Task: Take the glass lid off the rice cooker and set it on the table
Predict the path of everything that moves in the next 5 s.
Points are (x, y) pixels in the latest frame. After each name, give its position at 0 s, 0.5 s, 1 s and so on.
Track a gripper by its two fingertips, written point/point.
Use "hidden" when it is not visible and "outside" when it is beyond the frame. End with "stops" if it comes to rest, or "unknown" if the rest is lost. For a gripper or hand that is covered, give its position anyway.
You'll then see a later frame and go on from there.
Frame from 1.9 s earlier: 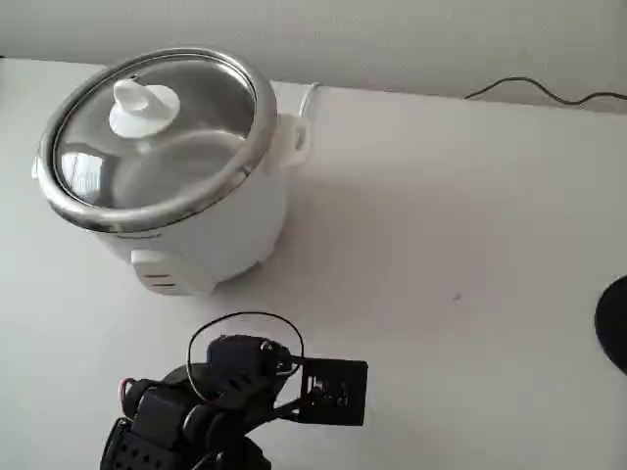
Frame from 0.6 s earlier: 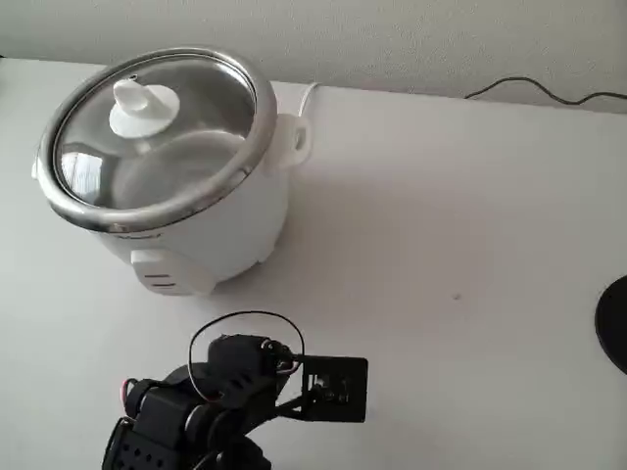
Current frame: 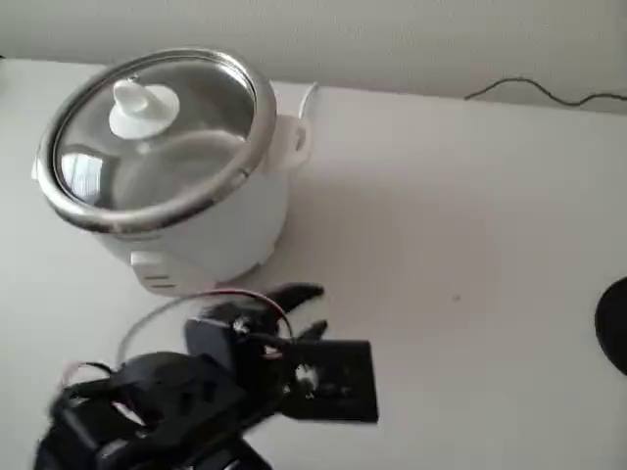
glass lid with white knob: (155, 131) (155, 131) (155, 131) (155, 131) (155, 131) (155, 131) (157, 131) (159, 129) (157, 114) (190, 102) (330, 189)
gripper: (313, 304)/(309, 274) (194, 143)/(173, 77) (118, 64)/outside (135, 77)/(113, 12) (111, 96)/(89, 34) (139, 80)/(117, 19) (162, 75)/(153, 52) (160, 72)/(159, 69) (140, 31)/(140, 30) outside (324, 137)/(324, 136)

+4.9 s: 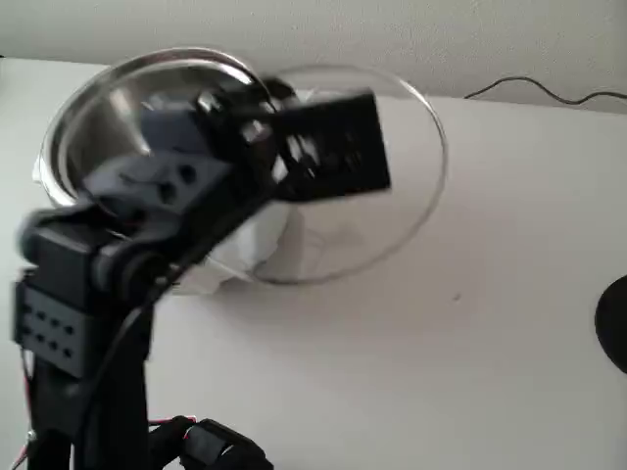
glass lid with white knob: (316, 174) (384, 250) (410, 299) (399, 302) (391, 298) (392, 295) stops
gripper: (297, 103)/(297, 102) (384, 192)/(384, 192) (414, 225)/(414, 224) (403, 242)/(403, 242) (399, 245)/(399, 244) (401, 249)/(401, 248) (397, 249)/(399, 237) (391, 259)/(398, 212) (362, 253)/(365, 213) (282, 286)/(282, 285) (292, 349)/(293, 347)

